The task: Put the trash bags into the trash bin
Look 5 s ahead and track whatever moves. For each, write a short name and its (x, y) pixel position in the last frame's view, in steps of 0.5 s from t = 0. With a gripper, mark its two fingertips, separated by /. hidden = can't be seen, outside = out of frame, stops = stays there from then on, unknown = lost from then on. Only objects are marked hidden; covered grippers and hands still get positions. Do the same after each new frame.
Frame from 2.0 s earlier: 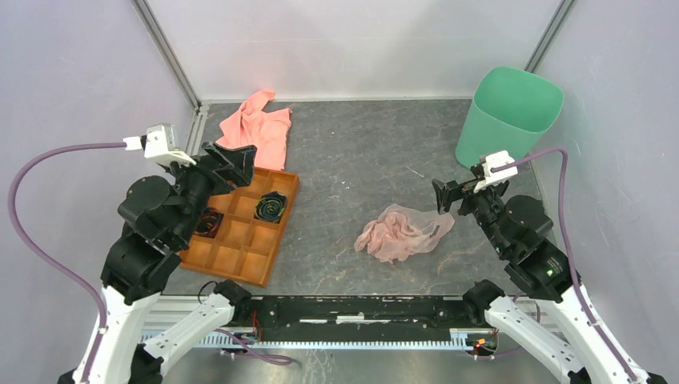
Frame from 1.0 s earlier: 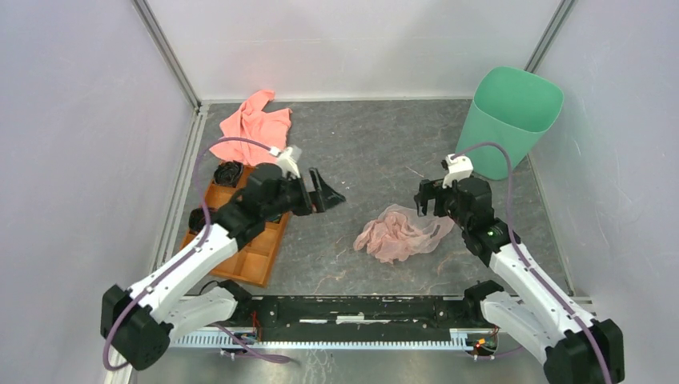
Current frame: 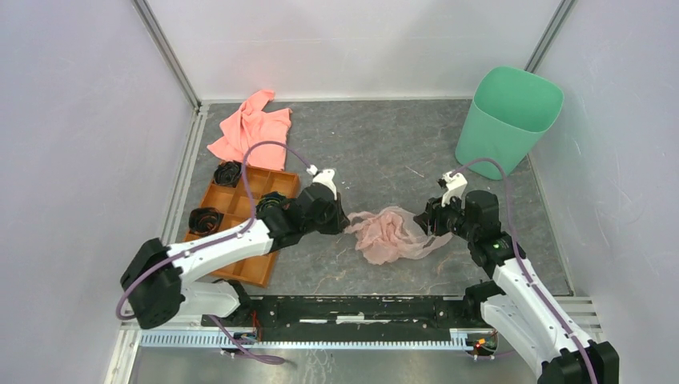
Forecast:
translucent pink trash bag: (396, 233) (336, 199) (350, 209) (368, 220) (365, 226) (360, 223) (358, 222) (358, 225) (362, 217) (368, 211) (375, 230)
robot's left gripper: (348, 222)/(348, 222) (333, 179)/(333, 179) (364, 176)/(364, 176) (344, 225)/(344, 225) (326, 246)/(326, 246) (324, 257)/(324, 257) (327, 259)/(327, 259) (327, 259)/(327, 259) (317, 257)/(323, 257) (303, 242)/(327, 238) (312, 209)/(336, 206)
robot's right gripper: (414, 217)/(424, 212) (413, 193)/(415, 192) (402, 202)/(417, 197) (412, 205)/(429, 199) (414, 196)/(438, 194) (386, 160)/(414, 159) (371, 164)/(398, 159) (366, 177)/(388, 169) (368, 164)/(368, 164) (366, 193)/(366, 193) (375, 189)/(375, 189)

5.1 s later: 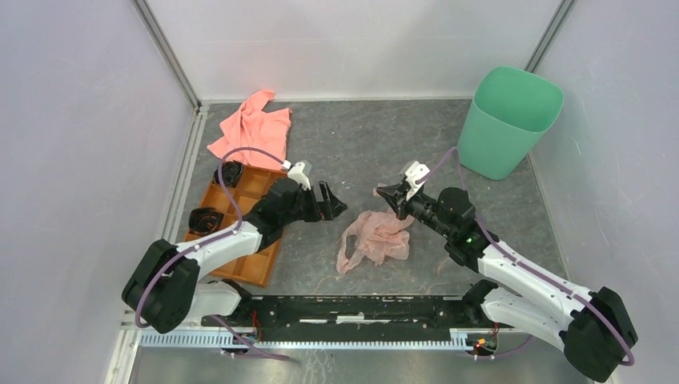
translucent pink trash bag: (377, 236) (359, 208) (338, 176) (311, 173) (311, 185) (312, 197) (312, 200) (337, 120) (349, 123) (340, 151) (335, 112)
robot's left gripper: (325, 208)/(345, 207) (345, 239)/(363, 242) (337, 195)/(337, 195) (333, 222)/(333, 222) (318, 237)/(318, 237) (313, 244)/(313, 244) (309, 243)/(309, 243) (311, 156)/(311, 156) (297, 110)/(297, 110) (332, 101)/(332, 101) (320, 158)/(320, 158)
robot's right gripper: (377, 189)/(377, 189) (379, 189)/(379, 189) (381, 179)/(382, 178) (381, 230)/(390, 223) (368, 204)/(390, 188) (344, 170)/(361, 151) (337, 181)/(344, 168) (377, 131)/(377, 131) (437, 114)/(437, 114) (377, 100)/(377, 100) (387, 191)/(387, 191)

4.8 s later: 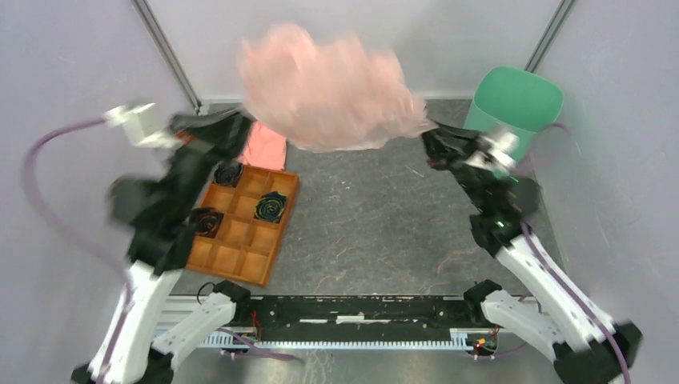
translucent pink trash bag: (328, 93) (351, 151) (368, 150) (349, 136) (349, 172) (345, 173) (344, 177) (344, 183) (345, 189) (344, 192) (335, 200)
green trash bin: (508, 120) (508, 120) (508, 120) (508, 120) (508, 120) (508, 120) (508, 120) (508, 120) (508, 120) (511, 126) (451, 150)
robot's left gripper: (268, 100)/(268, 100) (319, 109)/(319, 109) (306, 185)/(306, 185) (278, 100)/(278, 100) (309, 226)/(309, 226) (304, 186)/(304, 186) (306, 208)/(306, 208) (306, 214)/(306, 214) (307, 204)/(307, 204) (301, 185)/(301, 185) (292, 183)/(292, 183)
robot's right gripper: (412, 115)/(412, 115) (390, 121)/(390, 121) (381, 205)/(381, 205) (428, 117)/(428, 117) (381, 231)/(381, 231) (387, 197)/(394, 192) (419, 138)/(457, 130) (457, 88)/(493, 82) (466, 98)/(488, 94) (465, 114)/(465, 114) (399, 168)/(399, 168)

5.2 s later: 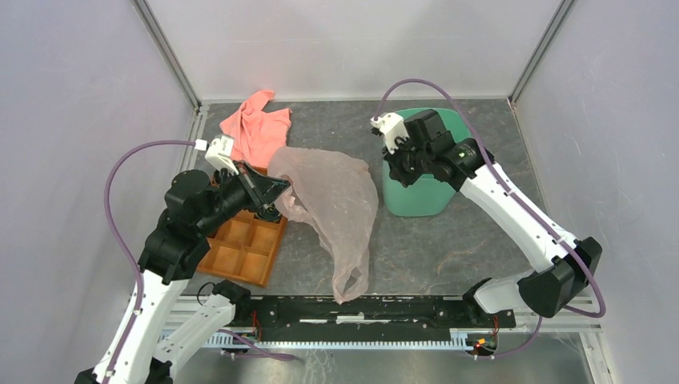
translucent pink trash bag: (332, 204) (328, 205) (322, 206) (314, 206) (308, 170) (340, 116) (382, 137) (400, 152) (407, 150) (414, 141) (407, 144)
green trash bin: (426, 160) (416, 162) stops
robot's left gripper: (289, 181)/(289, 181) (288, 177)/(288, 177) (286, 170)/(286, 170) (282, 157)/(282, 157) (252, 159)/(252, 159) (298, 117)/(298, 117) (308, 112)/(316, 126) (279, 101)/(309, 95) (370, 115)/(384, 117) (399, 148)/(411, 151) (359, 138)/(387, 142)
robot's right gripper: (390, 176)/(390, 176) (381, 191)/(396, 171) (313, 246)/(325, 212) (299, 224)/(324, 198) (306, 158)/(306, 158) (347, 99)/(347, 99) (398, 114)/(398, 114) (416, 125)/(416, 125) (418, 118)/(418, 118) (409, 114)/(409, 114) (399, 148)/(399, 148)

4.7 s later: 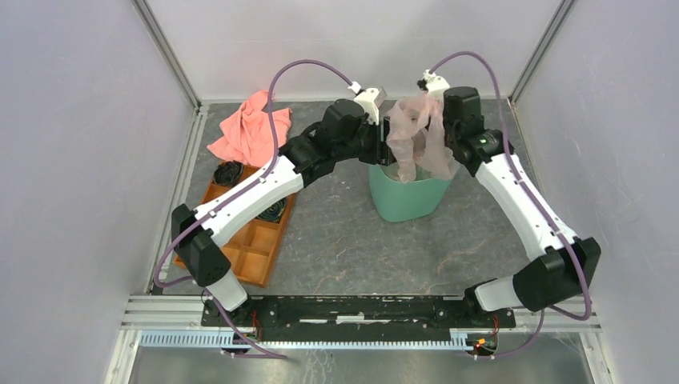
translucent pink trash bag: (420, 139) (395, 148) (372, 157) (367, 161) (366, 162) (364, 163) (373, 157) (369, 158) (371, 157) (374, 161) (377, 166)
green trash bin: (414, 162) (411, 163) (387, 170) (379, 173) stops
robot's left gripper: (388, 150)/(405, 153) (327, 130)/(358, 133) (303, 149)/(331, 153) (335, 133)/(349, 135) (329, 154)/(329, 154) (326, 156)/(326, 156) (331, 155)/(331, 155) (307, 169)/(315, 171) (289, 125)/(323, 130) (336, 131)/(349, 135) (345, 185)/(345, 185)
robot's right gripper: (402, 136)/(402, 136) (385, 163)/(385, 163) (348, 170)/(348, 170) (349, 168)/(351, 167) (381, 145)/(411, 128) (401, 170)/(427, 143) (409, 155)/(425, 148) (422, 121)/(422, 121) (408, 128)/(408, 128) (406, 130)/(406, 130) (421, 121)/(421, 121)

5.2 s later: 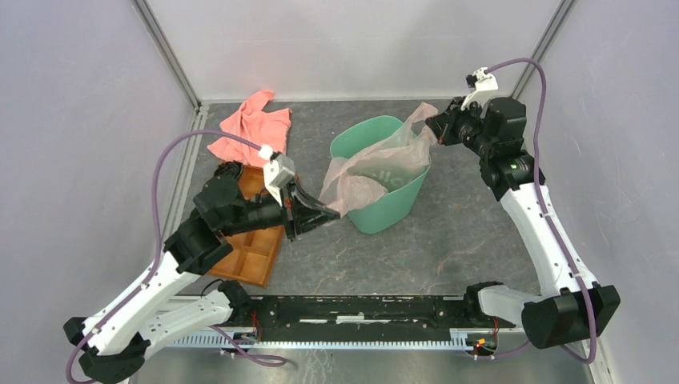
robot's left gripper: (342, 213)/(342, 213) (340, 240)/(340, 240) (298, 213)/(318, 223) (292, 215)/(304, 197) (322, 214)/(324, 212) (320, 210)/(320, 210) (279, 166)/(309, 164) (303, 188)/(318, 185) (316, 189)/(323, 188) (315, 195)/(323, 194) (322, 193)/(326, 192)
robot's right gripper: (427, 120)/(427, 120) (426, 122)/(426, 122) (420, 119)/(421, 119) (420, 117)/(422, 117) (421, 108)/(424, 108) (414, 107)/(414, 107) (429, 104)/(451, 97) (396, 138)/(415, 130) (370, 156)/(387, 164) (369, 161)/(369, 161) (393, 163)/(393, 163)

